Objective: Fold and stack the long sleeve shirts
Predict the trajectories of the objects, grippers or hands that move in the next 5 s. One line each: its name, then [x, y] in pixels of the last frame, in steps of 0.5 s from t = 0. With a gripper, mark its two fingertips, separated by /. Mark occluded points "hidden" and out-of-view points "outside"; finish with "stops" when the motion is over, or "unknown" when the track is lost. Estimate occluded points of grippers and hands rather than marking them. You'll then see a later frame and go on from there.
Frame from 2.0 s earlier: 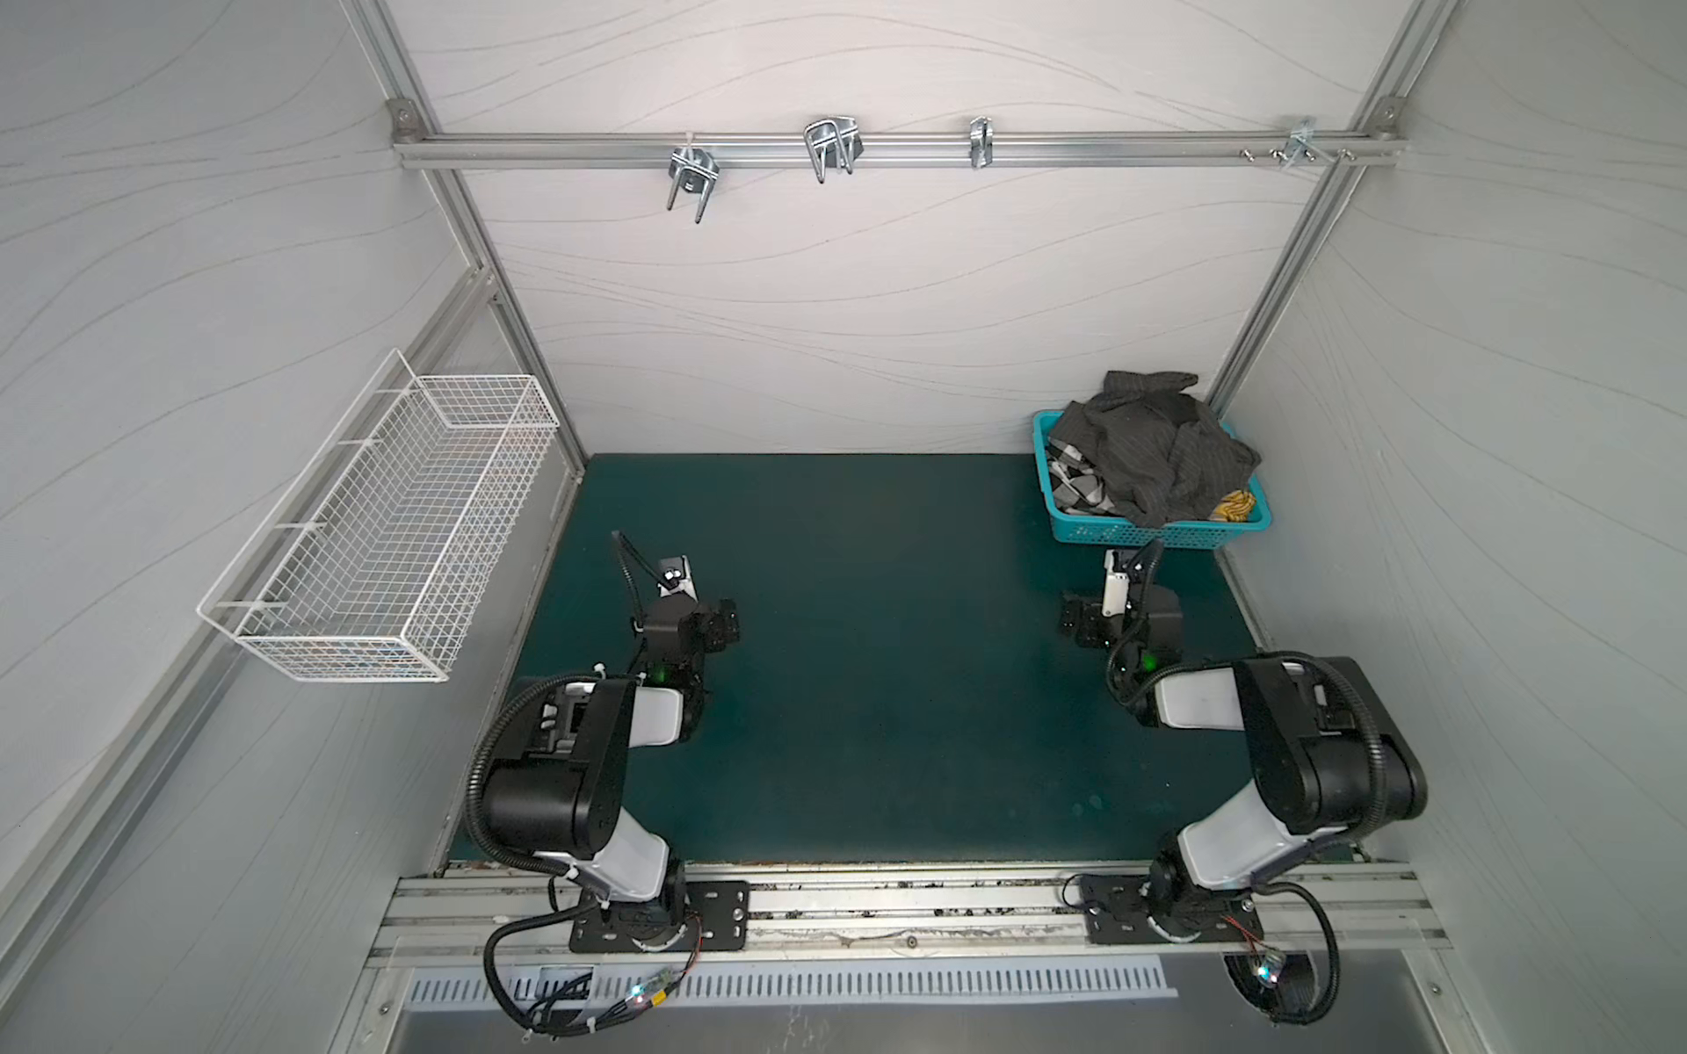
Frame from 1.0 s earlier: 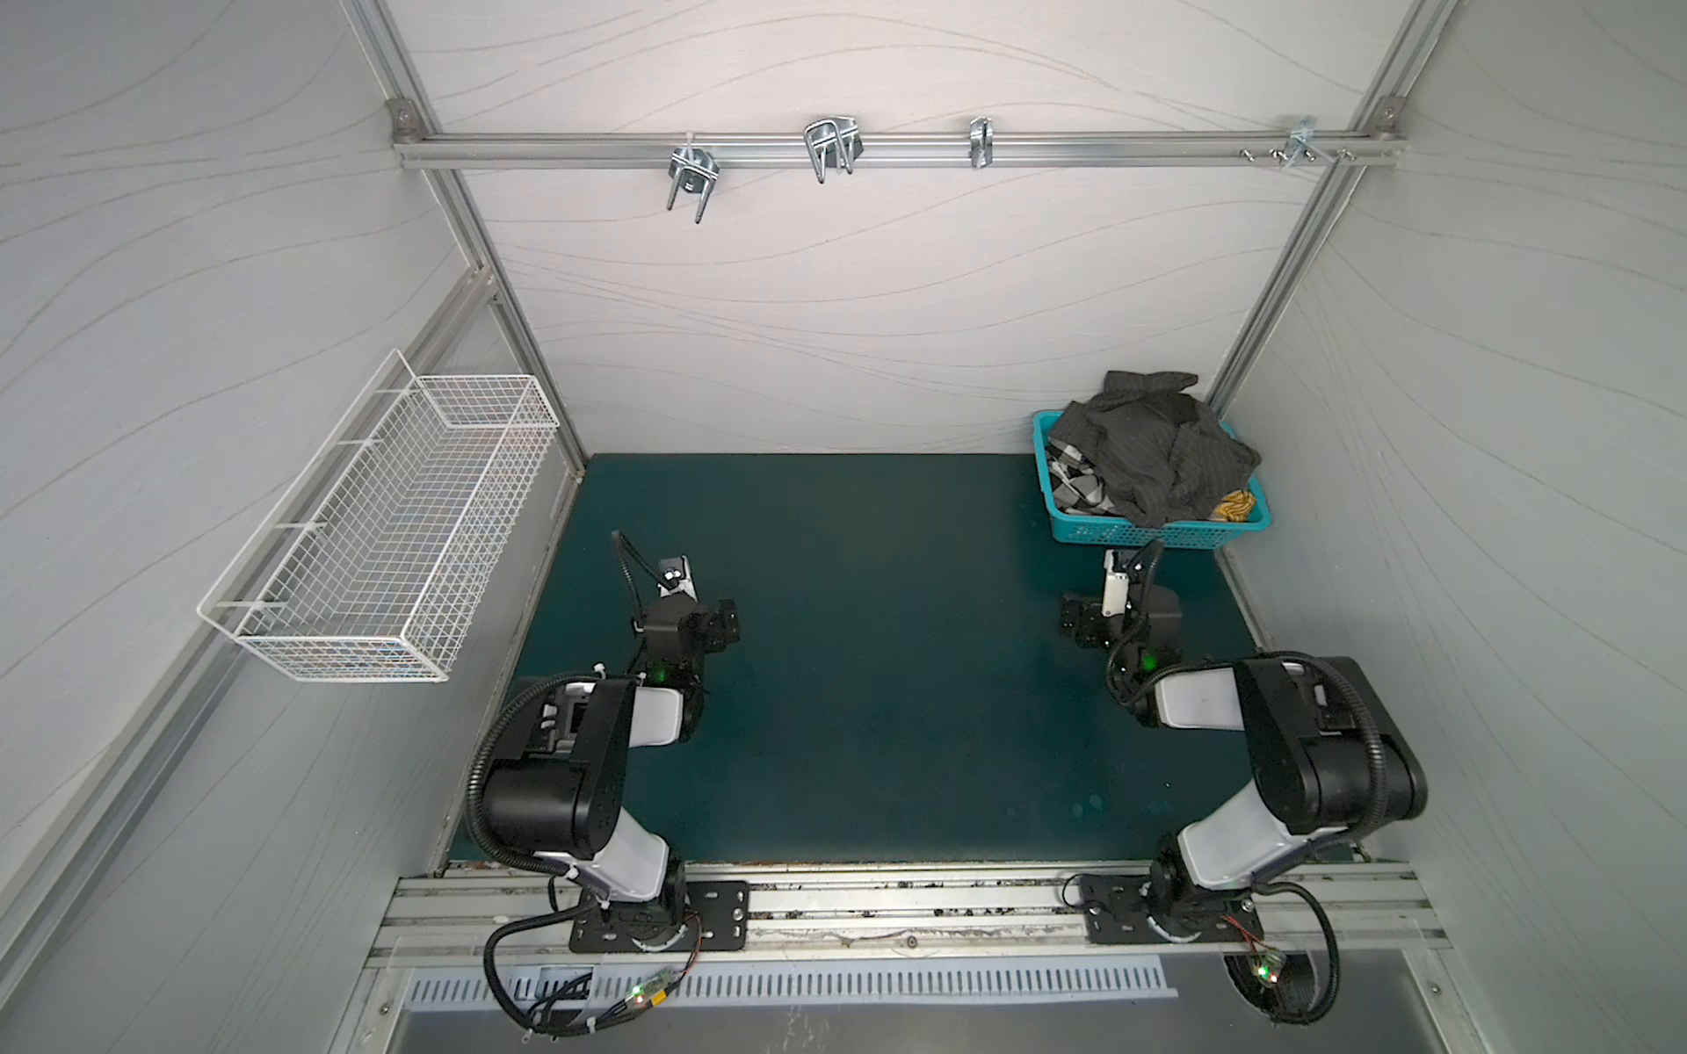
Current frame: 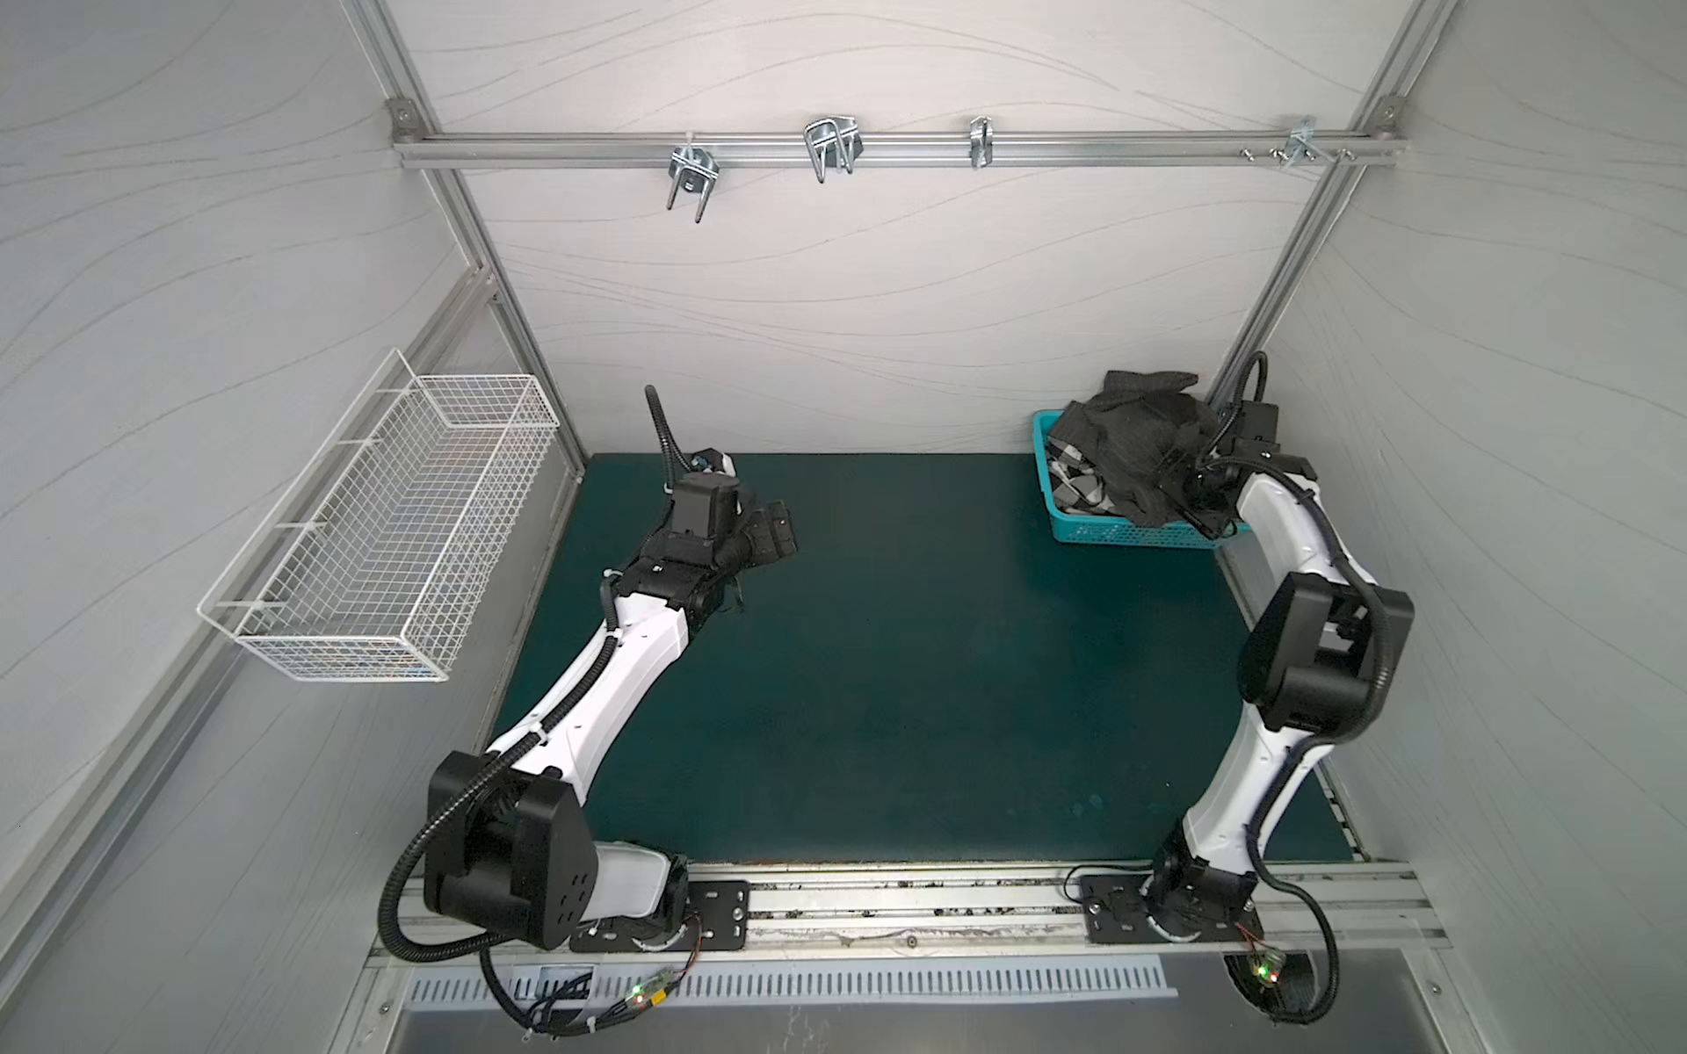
dark gray pinstriped shirt: [1155, 445] [1155, 445] [1063, 530] [972, 614] [923, 659] [923, 659] [923, 659] [923, 659] [923, 659] [923, 659] [917, 638]
left gripper: [788, 519]/[793, 548] [785, 532]/[791, 561] [794, 581]/[794, 609] [802, 630]/[797, 657] [812, 698]/[796, 725] [817, 718]/[796, 749] [826, 703]/[808, 729] [829, 697]/[813, 724] [830, 696]/[814, 722] [828, 701]/[820, 714] [833, 545]/[828, 556]
right gripper: [1170, 477]/[1181, 509] [1163, 477]/[1170, 495] [1116, 529]/[1120, 544] [1069, 581]/[1071, 593] [1039, 627]/[1041, 659] [1014, 668]/[1020, 700] [1013, 675]/[1018, 707] [1014, 677]/[1020, 708] [1049, 672]/[1052, 693] [1057, 669]/[1060, 690] [1015, 653]/[1017, 677]

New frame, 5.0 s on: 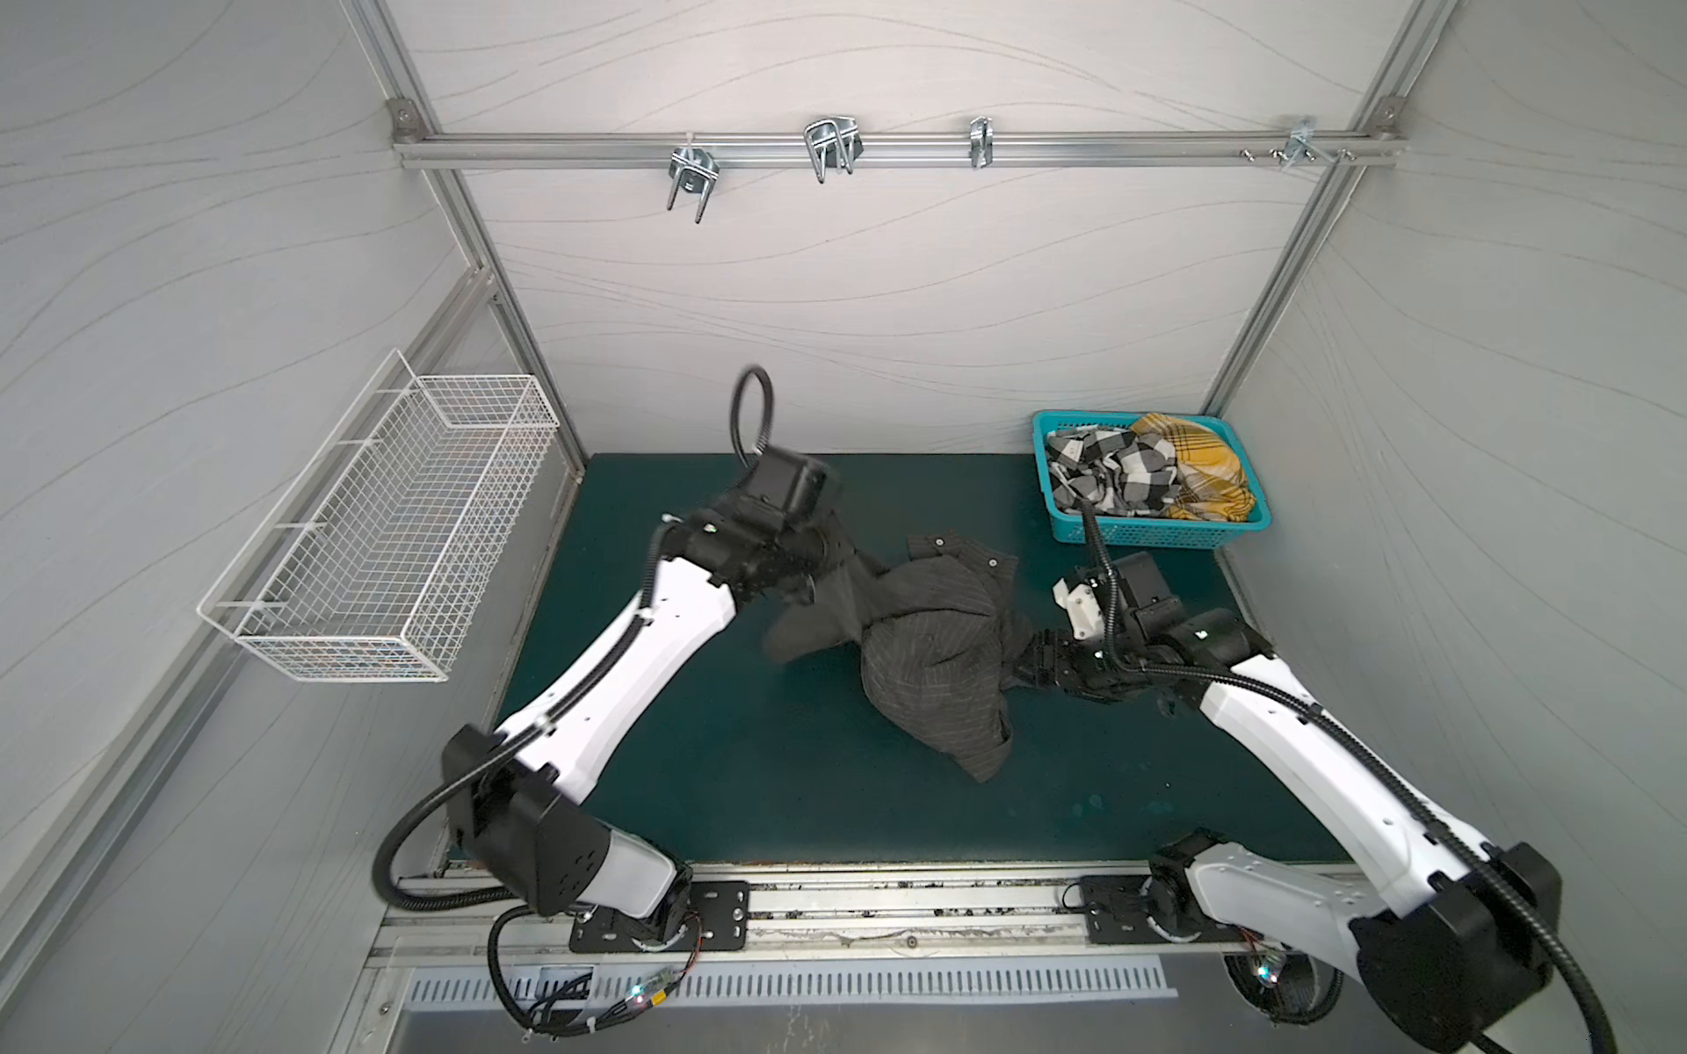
dark gray pinstriped shirt: [917, 638] [871, 626] [846, 615] [851, 603] [843, 578] [836, 553] [891, 519] [936, 640] [936, 638] [936, 640] [928, 627]
left gripper: [833, 545]/[828, 556] [803, 486]/[803, 497] [767, 465]/[769, 476] [720, 501]/[720, 514] [751, 447]/[753, 457] [743, 430]/[746, 440] [677, 422]/[680, 432] [746, 638]/[743, 648] [740, 628]/[737, 639] [724, 643]/[722, 654] [725, 669]/[722, 679]
right gripper: [1015, 653]/[1017, 677] [898, 713]/[910, 738] [873, 689]/[890, 714] [986, 540]/[999, 564] [907, 696]/[925, 724] [907, 661]/[915, 672] [1149, 474]/[1149, 487] [1078, 701]/[1089, 725] [1081, 714]/[1105, 742] [1069, 714]/[1081, 727] [1038, 633]/[1048, 644]

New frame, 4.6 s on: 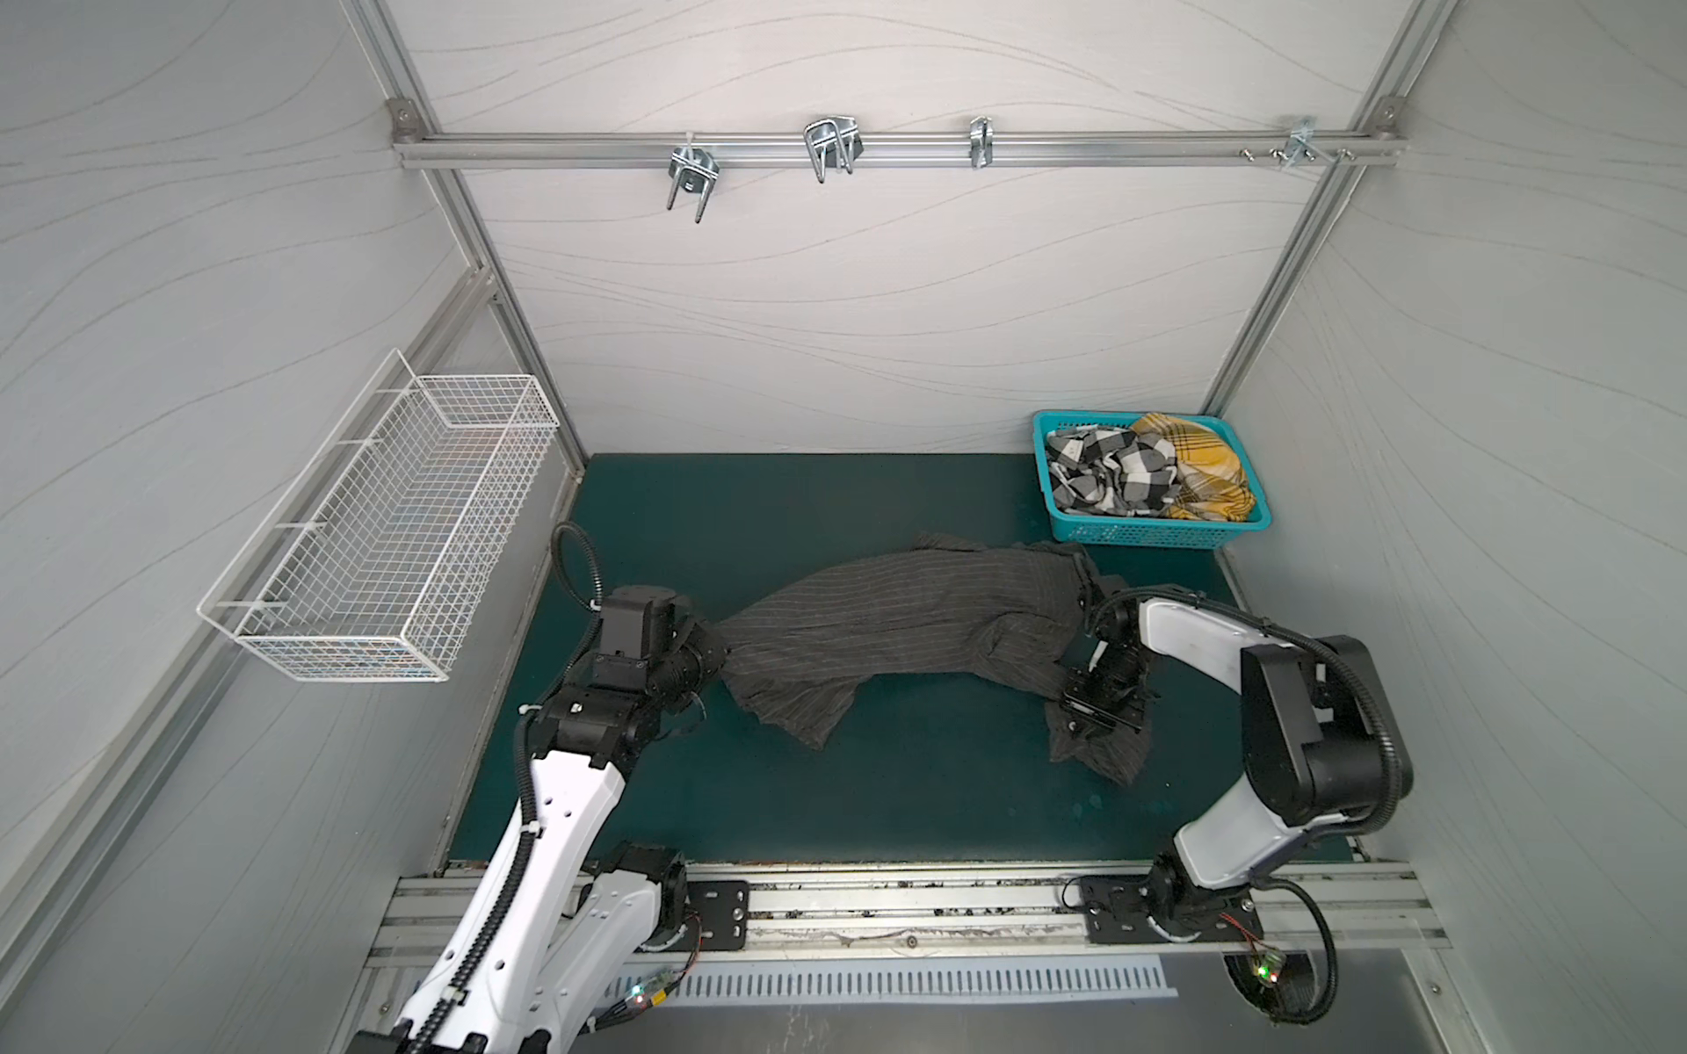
dark gray pinstriped shirt: [936, 640] [927, 625] [920, 611] [917, 613] [914, 621] [925, 613] [917, 640] [915, 640] [915, 640] [894, 532] [885, 514]
left gripper: [722, 646]/[720, 656] [725, 672]/[722, 683] [729, 698]/[726, 709] [736, 717]/[733, 727] [739, 728]/[737, 739] [749, 675]/[746, 686] [764, 706]/[751, 735] [778, 772]/[754, 812] [788, 719]/[775, 740] [737, 477]/[732, 491] [718, 463]/[716, 474]
right gripper: [1068, 714]/[1078, 725] [1034, 621]/[1043, 631] [1000, 538]/[1008, 548] [964, 524]/[975, 534] [942, 537]/[952, 543] [1052, 533]/[1056, 543] [1068, 661]/[1075, 677] [1060, 651]/[1068, 664] [1065, 653]/[1070, 664] [1084, 451]/[1086, 461] [1082, 441]/[1084, 452]

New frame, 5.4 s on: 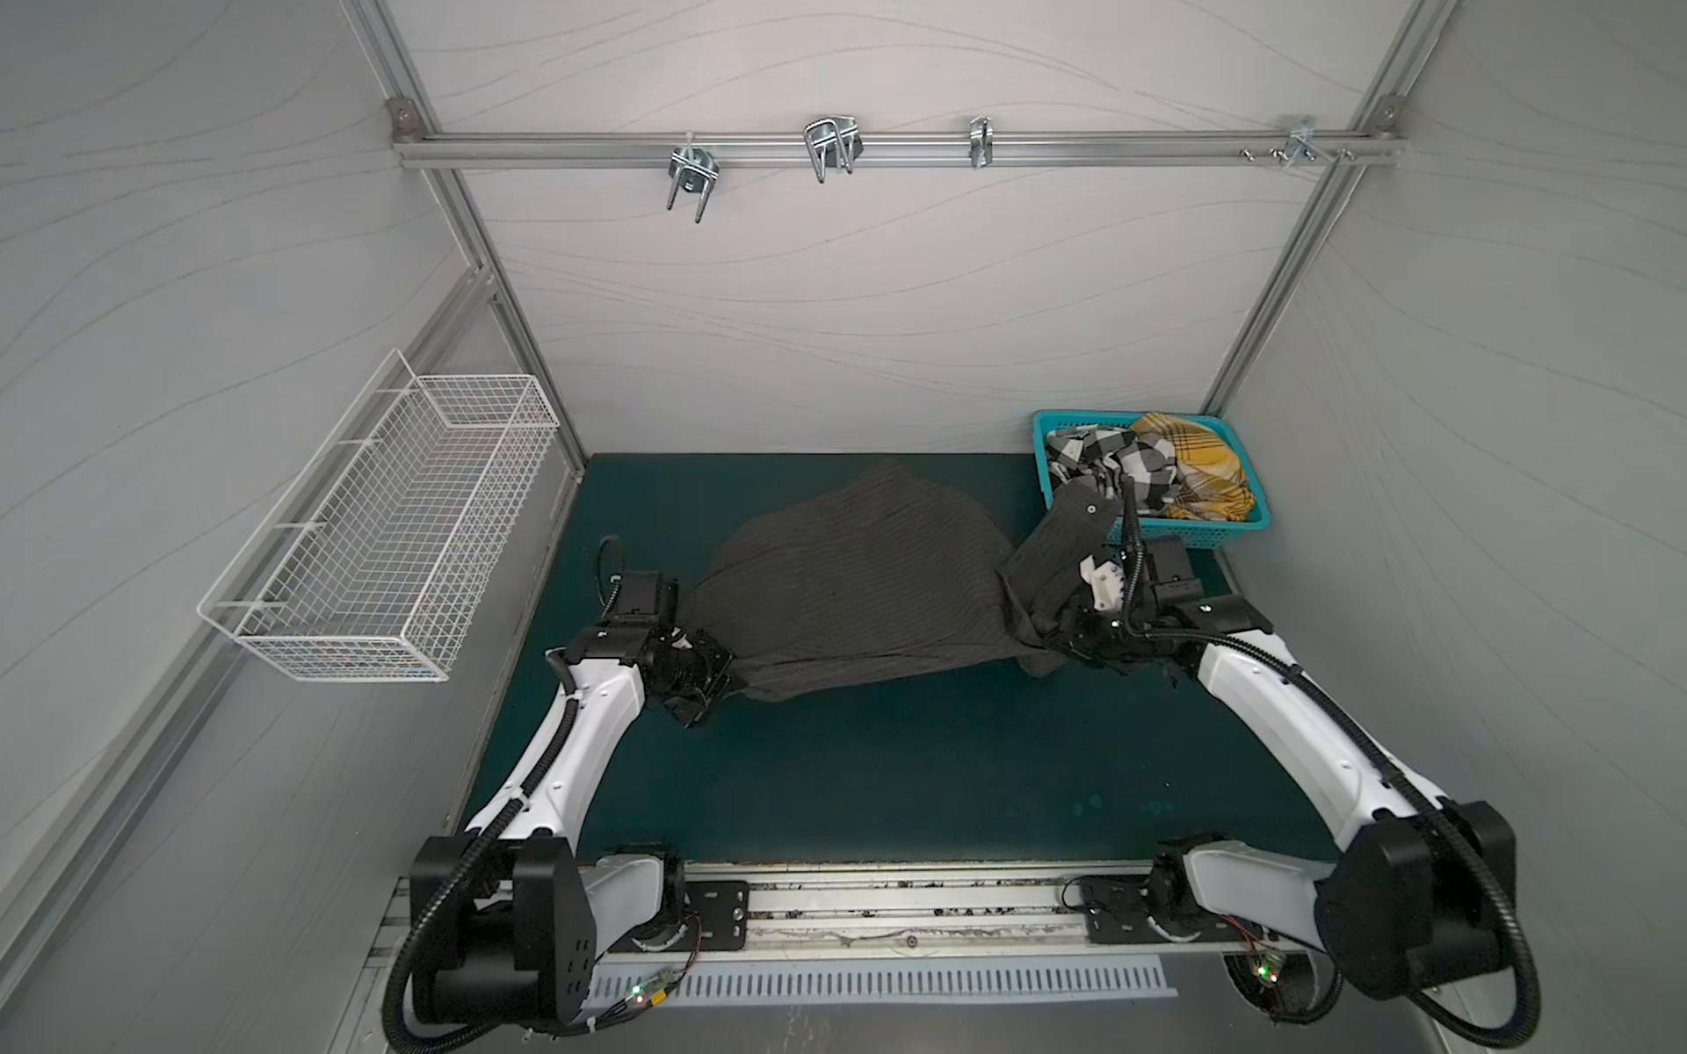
dark gray pinstriped shirt: [888, 588] [888, 596] [888, 604] [888, 609] [888, 606] [884, 595] [881, 509] [885, 609] [886, 651] stops
left gripper: [735, 677]/[730, 688] [743, 667]/[732, 690] [752, 657]/[734, 692] [755, 654]/[739, 685] [748, 650]/[743, 661] [735, 619]/[732, 629] [695, 470]/[694, 480] [719, 692]/[714, 702] [728, 757]/[722, 767] [724, 754]/[719, 765] [714, 722]/[709, 733]
right gripper: [1060, 624]/[1065, 635] [1051, 641]/[1057, 654] [1041, 657]/[1049, 674] [1047, 667]/[1054, 682] [1067, 653]/[1071, 664] [1064, 603]/[1067, 613] [1120, 444]/[1120, 455] [1090, 645]/[1094, 657] [1072, 704]/[1079, 724] [1054, 686]/[1060, 700] [1035, 616]/[1040, 626]

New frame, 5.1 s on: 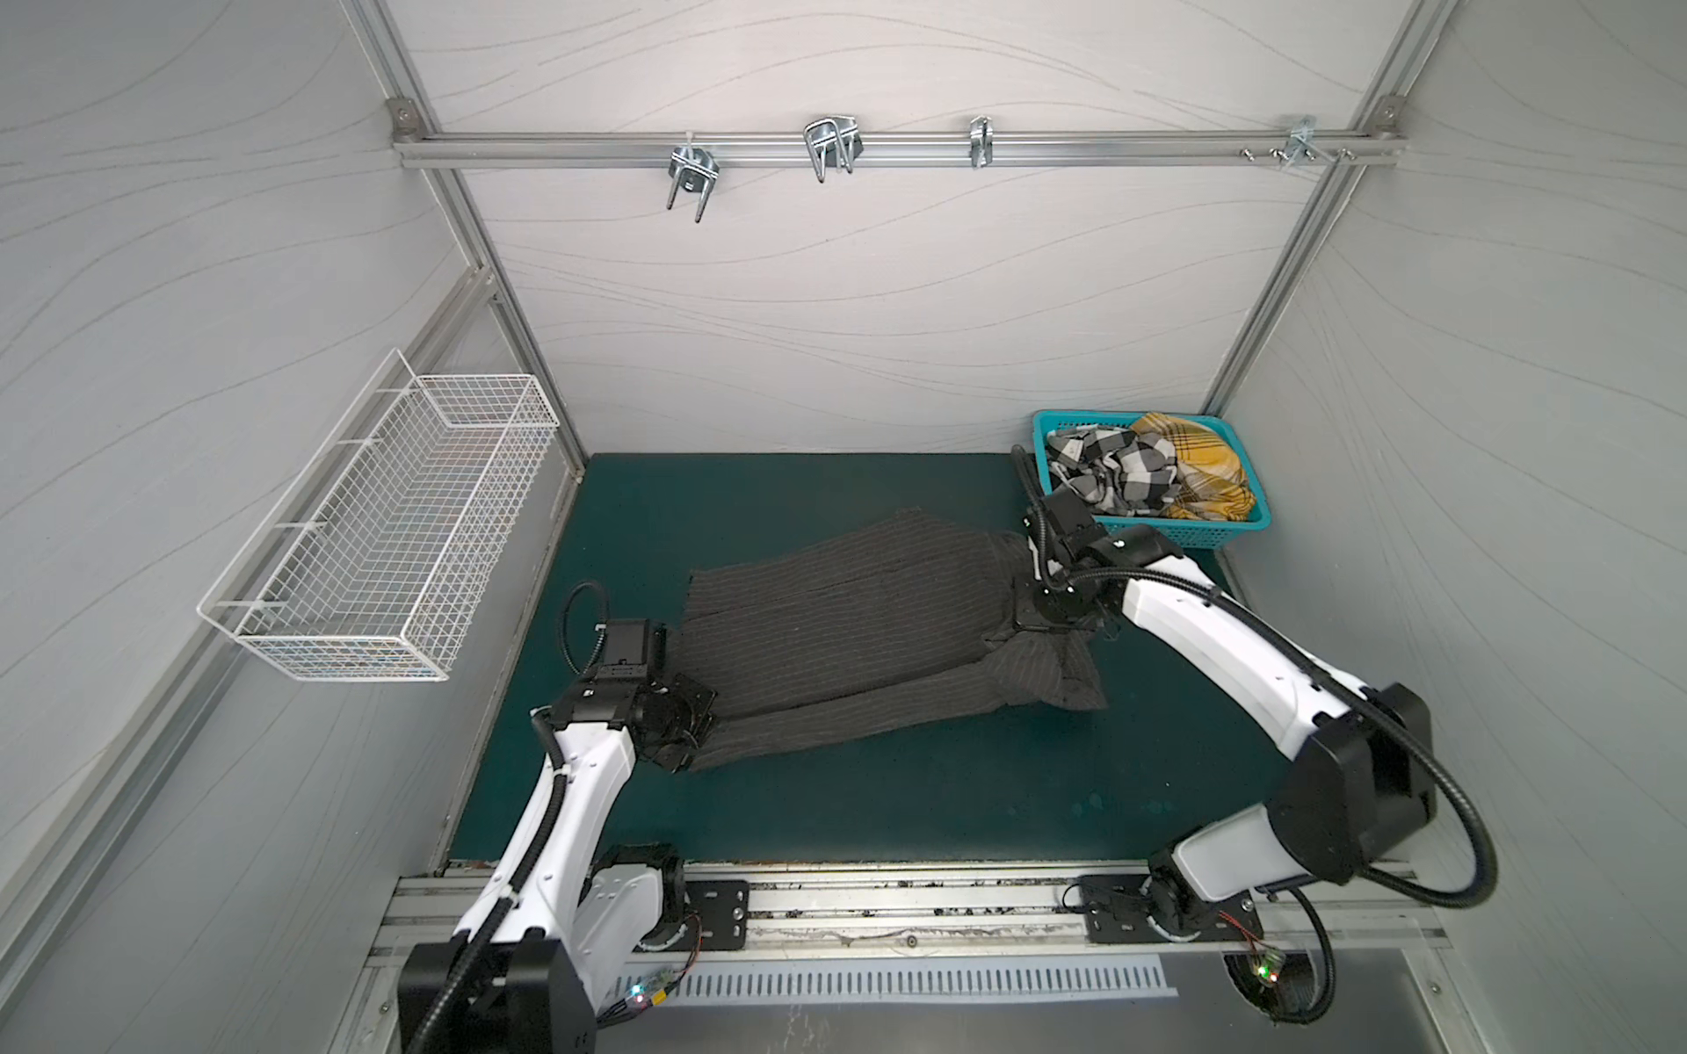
right gripper: [1031, 596]/[1036, 606] [1018, 637]/[1024, 650] [1059, 645]/[1068, 666] [1065, 634]/[1078, 657] [1067, 648]/[1076, 661] [1006, 602]/[1014, 619] [957, 616]/[974, 637] [1020, 597]/[1037, 608] [1025, 593]/[1033, 601] [954, 564]/[960, 574] [987, 599]/[997, 625]

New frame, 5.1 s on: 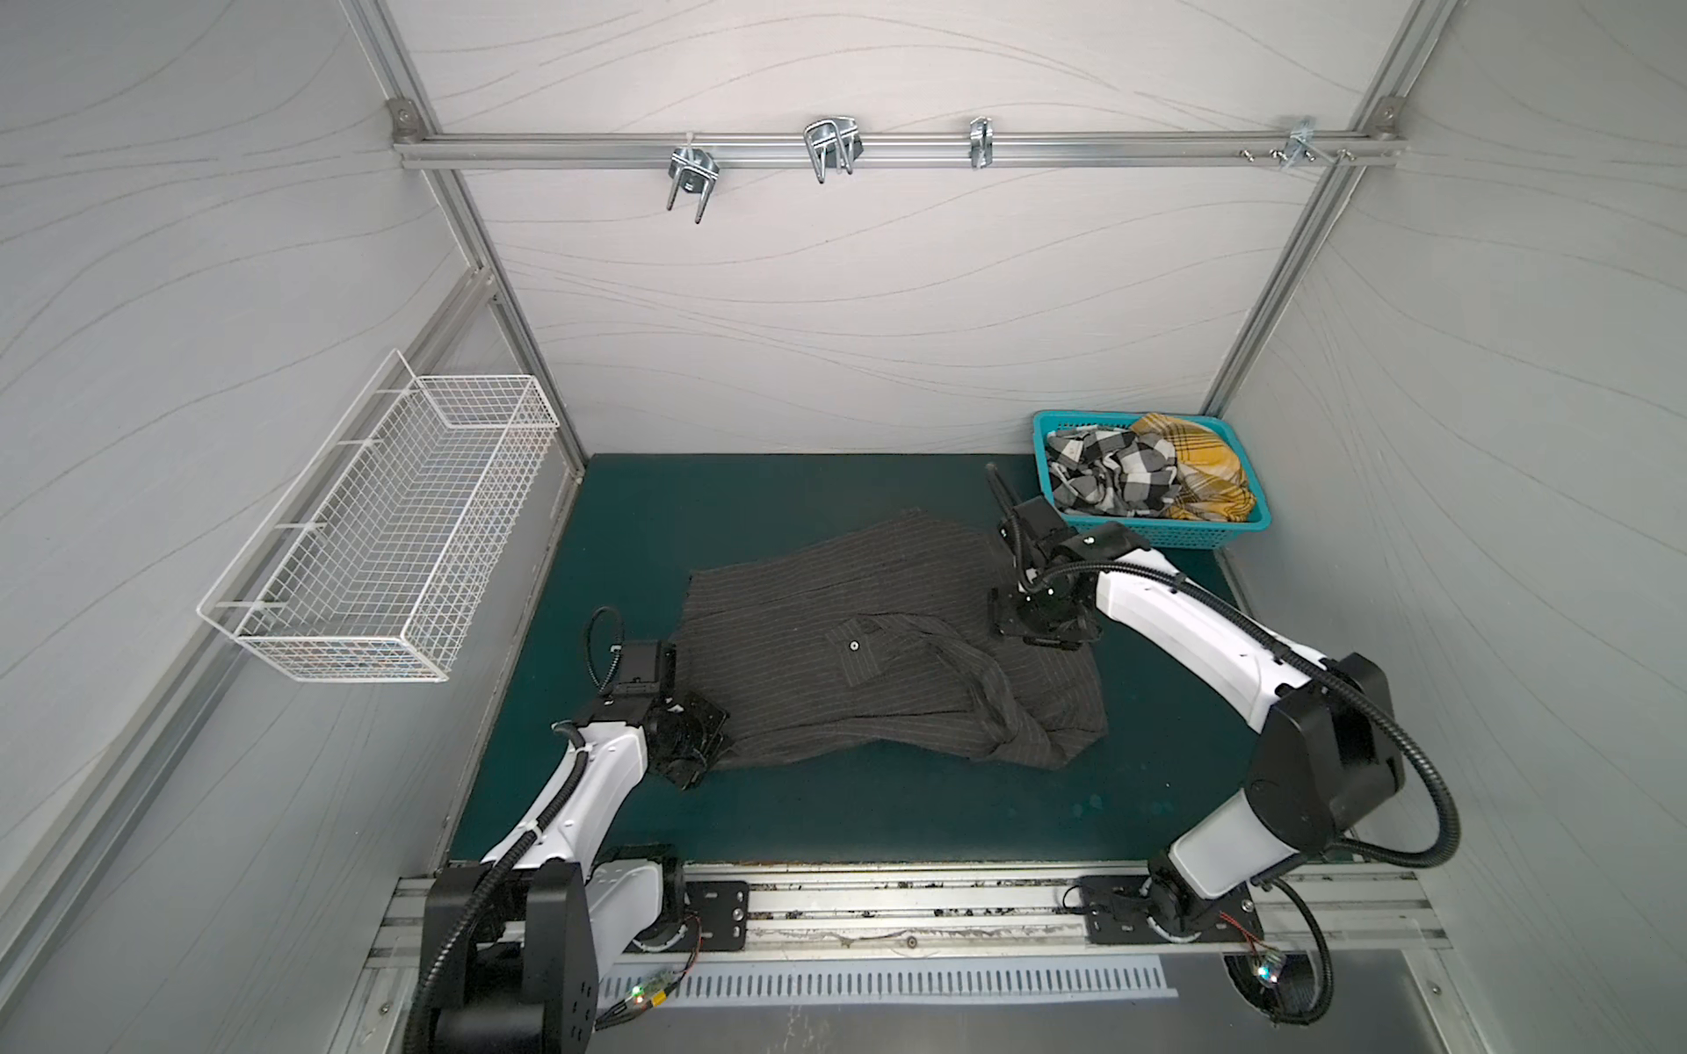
right gripper: [994, 606]/[1004, 635] [1003, 661]/[1012, 674] [957, 689]/[972, 710] [990, 644]/[996, 668] [992, 669]/[998, 680] [1029, 627]/[1034, 637] [1041, 568]/[1044, 578] [996, 539]/[1004, 550] [991, 559]/[1002, 577] [1028, 597]/[1039, 623] [1015, 572]/[1023, 601]

